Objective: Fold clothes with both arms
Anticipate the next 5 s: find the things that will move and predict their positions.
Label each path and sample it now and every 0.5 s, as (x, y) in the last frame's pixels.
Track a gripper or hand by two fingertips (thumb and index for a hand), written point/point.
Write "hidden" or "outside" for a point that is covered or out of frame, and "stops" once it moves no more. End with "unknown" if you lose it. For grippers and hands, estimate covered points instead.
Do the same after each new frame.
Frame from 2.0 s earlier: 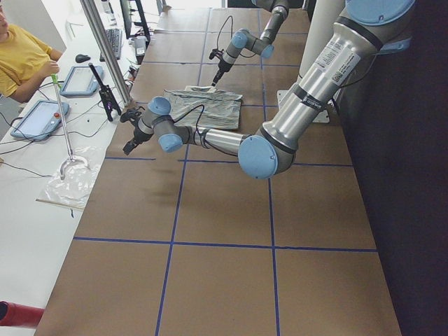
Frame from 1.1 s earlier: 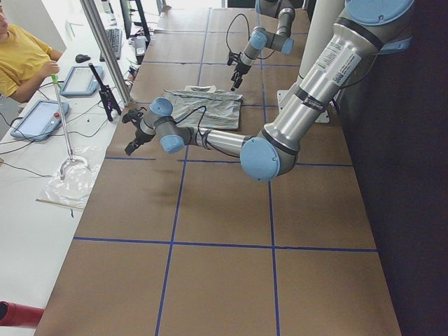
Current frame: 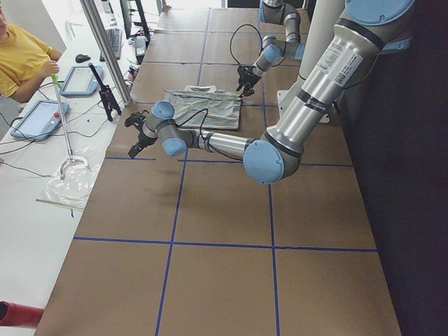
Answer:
robot's left gripper: (132, 157)/(145, 147) (132, 157)/(145, 147) (132, 157)/(145, 147) (133, 157)/(145, 147) (133, 158)/(146, 147) (134, 157)/(146, 147) (134, 157)/(147, 147) (135, 157)/(147, 147) (135, 157)/(148, 147) (138, 154)/(151, 144) (142, 153)/(154, 143)
robot's right gripper: (240, 98)/(237, 93) (240, 103)/(237, 98) (240, 103)/(237, 98) (240, 101)/(237, 96) (240, 100)/(237, 96) (238, 97)/(238, 97) (238, 91)/(238, 91) (243, 90)/(243, 90) (245, 85)/(243, 79) (235, 85)/(232, 75) (231, 91)/(229, 80)

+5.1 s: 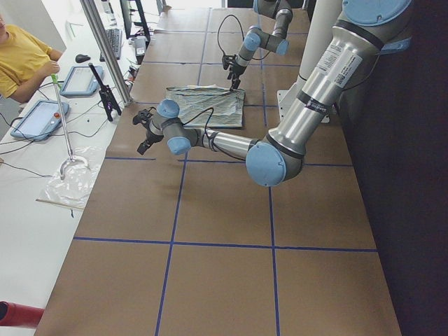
robot's right gripper: (230, 92)/(228, 81) (231, 93)/(229, 82) (231, 92)/(229, 80) (228, 86)/(225, 74) (224, 84)/(222, 72) (218, 92)/(217, 80) (218, 95)/(217, 84) (218, 93)/(216, 81) (214, 84)/(212, 72) (214, 78)/(212, 66) (213, 76)/(212, 66)

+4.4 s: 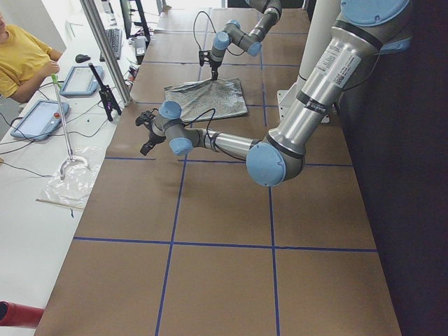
person's hand: (56, 63)/(59, 68) (56, 63)/(59, 68) (56, 63)/(59, 68) (47, 59)/(51, 63) (29, 53)/(32, 54) (1, 49)/(0, 42) (2, 54)/(0, 49) (2, 58)/(0, 55) outside outside outside
robot's left gripper: (145, 154)/(157, 143) (146, 152)/(158, 141) (171, 133)/(179, 119) (223, 113)/(224, 97) (246, 112)/(243, 102) (250, 114)/(247, 106) (248, 113)/(245, 105) (245, 114)/(242, 106) (244, 115)/(241, 107) (242, 112)/(242, 111) (242, 112)/(242, 112)
robot's right gripper: (213, 79)/(212, 67) (213, 76)/(212, 66) (217, 69)/(217, 64) (218, 64)/(220, 61) (217, 63)/(220, 61) (217, 63)/(220, 61) (217, 63)/(220, 61) (217, 63)/(220, 61) (217, 63)/(220, 61) (216, 63)/(220, 61) (219, 66)/(224, 65)

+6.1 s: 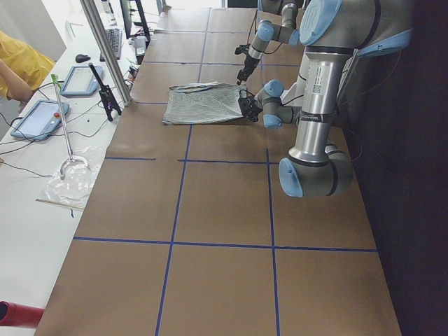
person's hand: outside outside outside (3, 62)/(0, 58) (3, 62)/(0, 59) (2, 63)/(0, 59) (2, 64)/(0, 60) (2, 63)/(0, 59) (3, 62)/(0, 58) (3, 61)/(0, 57) (17, 64)/(16, 60)
robot's left gripper: (245, 117)/(245, 117) (245, 117)/(245, 117) (245, 118)/(245, 117) (246, 117)/(246, 117) (246, 117)/(246, 117) (246, 117)/(246, 117) (246, 117)/(246, 117) (246, 117)/(246, 117) (246, 117)/(246, 117) (249, 110)/(249, 110) (256, 91)/(256, 91)
robot's right gripper: (238, 86)/(243, 82) (236, 87)/(241, 83) (235, 90)/(241, 85) (236, 94)/(241, 89) (236, 95)/(241, 90) (236, 95)/(241, 90) (236, 95)/(241, 90) (236, 95)/(240, 91) (238, 94)/(238, 93) (238, 90)/(238, 89) (247, 75)/(248, 75)

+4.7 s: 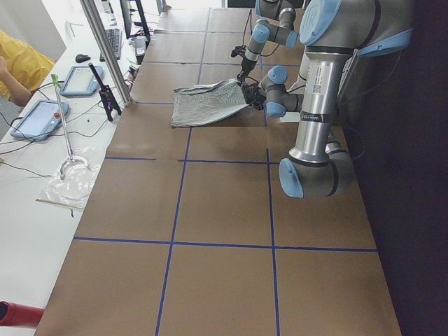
person's hand: (3, 60)/(0, 57) (25, 66)/(26, 63) (46, 71)/(52, 69) stops
robot's left gripper: (251, 104)/(251, 103) (259, 88)/(259, 88) (239, 88)/(239, 88) (212, 99)/(212, 99) (200, 112)/(200, 112) (198, 117)/(198, 114) (192, 120)/(195, 109) (188, 123)/(193, 109) stops
robot's right gripper: (240, 84)/(240, 84) (250, 73)/(251, 73) (240, 72)/(241, 72) (218, 82)/(218, 82) (203, 91)/(203, 91) (200, 94)/(202, 93) (199, 94)/(205, 88) (212, 102)/(216, 93) (215, 104)/(217, 93) (200, 100)/(203, 88) (178, 88)/(182, 77)

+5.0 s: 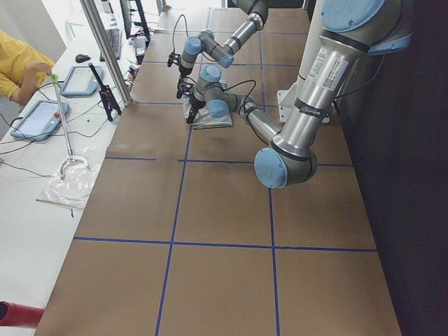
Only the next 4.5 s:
robot's left gripper: (188, 123)/(193, 110) (192, 124)/(196, 111) (201, 124)/(204, 112) (195, 127)/(197, 116) (171, 140)/(175, 129) (166, 133)/(173, 122) (184, 123)/(192, 111) (184, 130)/(196, 119) (178, 171)/(194, 157) (191, 217)/(203, 198)
robot's right gripper: (179, 89)/(183, 78) (177, 80)/(180, 70) (180, 77)/(184, 68) (181, 77)/(184, 68) (181, 77)/(185, 68) (184, 75)/(187, 66) (194, 57)/(195, 49) (204, 33)/(203, 25) (219, 18)/(218, 11) (235, 13)/(236, 7)

